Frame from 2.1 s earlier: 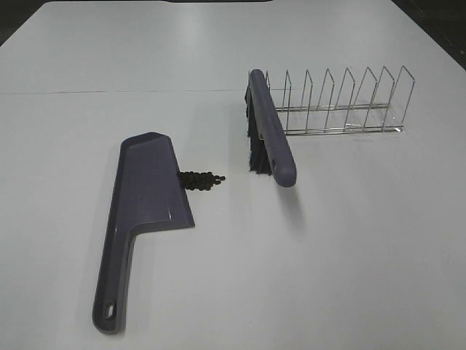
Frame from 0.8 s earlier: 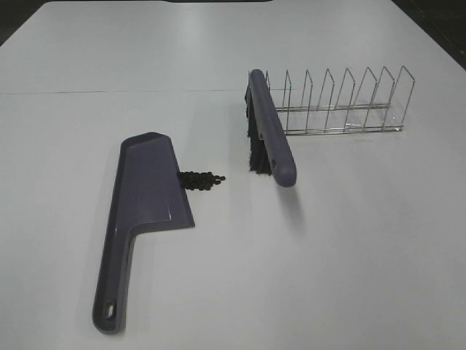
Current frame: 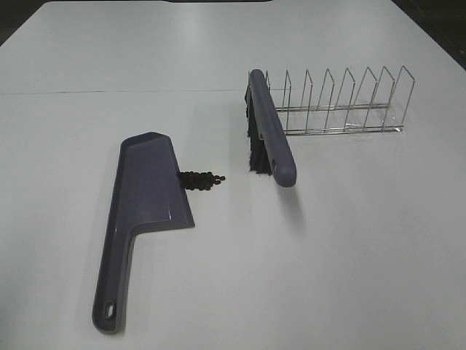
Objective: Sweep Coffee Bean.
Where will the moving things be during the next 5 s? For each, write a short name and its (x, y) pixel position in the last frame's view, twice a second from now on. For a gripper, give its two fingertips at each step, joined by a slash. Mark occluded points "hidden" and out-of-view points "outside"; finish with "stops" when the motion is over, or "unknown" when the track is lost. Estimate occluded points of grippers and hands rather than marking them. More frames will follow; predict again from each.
purple-gray dustpan: (140, 211) (140, 211) (140, 211) (140, 211) (140, 211) (140, 211) (140, 211) (138, 211) (137, 212) (132, 214) (121, 206)
left gripper: outside outside outside outside (43, 261)/(110, 249) (76, 273)/(143, 261) (76, 286)/(142, 276) (97, 279)/(125, 276) (96, 279)/(125, 277) (85, 280)/(115, 279) (65, 267)/(94, 269)

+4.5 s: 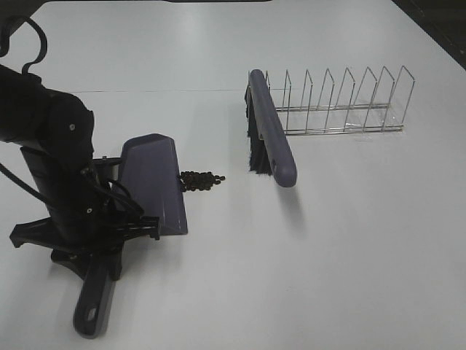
purple-gray dustpan: (133, 214) (122, 206) (111, 198) (101, 193) (99, 198) (96, 203) (93, 208) (92, 209) (92, 209) (92, 209) (87, 209)
purple hand brush with black bristles: (268, 130) (268, 130) (268, 130) (268, 130) (268, 130) (268, 130) (268, 130) (268, 130) (269, 131) (272, 136) (308, 82)
left gripper: (87, 281)/(116, 279) (67, 267)/(95, 269) (47, 254)/(74, 259) (30, 244)/(56, 252) (26, 249)/(52, 257) (21, 253)/(48, 261) (18, 257)/(44, 265) (17, 258)/(43, 266) (17, 258)/(43, 266) (17, 258)/(43, 266) (10, 254)/(34, 263)
right gripper: outside outside outside outside outside (318, 35)/(378, 40) (265, 81)/(317, 80) (251, 114)/(298, 113) (246, 117)/(287, 117) (258, 126)/(284, 120) (286, 76)/(311, 67)

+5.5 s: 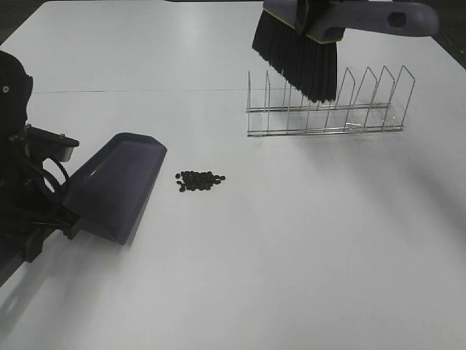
purple-gray dustpan: (84, 209) (79, 201) (90, 207) (104, 211) (109, 214) (109, 216) (110, 217) (104, 203) (99, 184) (106, 177) (107, 178)
purple hand brush with black bristles: (325, 36) (306, 89) (299, 155) (263, 176) (216, 184) (170, 156) (184, 105) (264, 95) (344, 124) (385, 161) (393, 150)
pile of dark coffee beans: (199, 181) (199, 181) (199, 181) (199, 181) (181, 188) (140, 199) (117, 202) (107, 188) (98, 169) (106, 163) (107, 164)
left gripper: (6, 253)/(30, 262) (0, 237)/(20, 246) (7, 243)/(31, 254) (27, 251)/(51, 263) (34, 257)/(58, 270) (34, 260)/(57, 273) (34, 261)/(58, 274) (31, 251)/(56, 260) (31, 236)/(59, 242) (44, 233)/(73, 237) (44, 233)/(74, 237)
right gripper: (301, 36)/(324, 28) (271, 91)/(294, 80) (270, 152)/(293, 142) (234, 172)/(256, 162) (188, 180)/(210, 171) (146, 154)/(171, 145) (164, 100)/(188, 90) (238, 90)/(262, 79) (313, 122)/(337, 111) (360, 157)/(383, 146) (373, 146)/(397, 137)

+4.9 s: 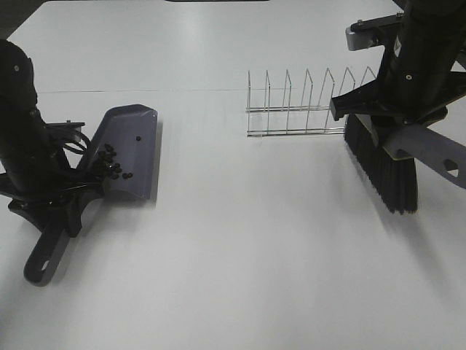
purple-gray dustpan: (107, 178) (107, 179) (107, 180) (109, 179) (111, 179) (113, 181) (117, 185) stops
purple hand brush with black bristles: (398, 152) (378, 144) (368, 126) (360, 125) (353, 127) (349, 129) stops
pile of dark coffee beans: (106, 163) (108, 165) (108, 165) (110, 165) (111, 166) (113, 169) (116, 175) (119, 177) stops
left gripper: (44, 233)/(74, 237) (44, 233)/(74, 237) (44, 233)/(74, 237) (47, 232)/(76, 236) (50, 232)/(79, 236) (53, 234)/(82, 238) (61, 240)/(95, 241) (57, 231)/(105, 228) (16, 183)/(78, 185) (0, 162)/(36, 168) outside
right gripper: (379, 147)/(403, 139) (357, 142)/(382, 134) (350, 125)/(376, 119) (344, 122)/(370, 117) (336, 114)/(370, 111) (335, 94)/(388, 91) (368, 78)/(430, 70) (388, 108)/(454, 98) outside outside outside

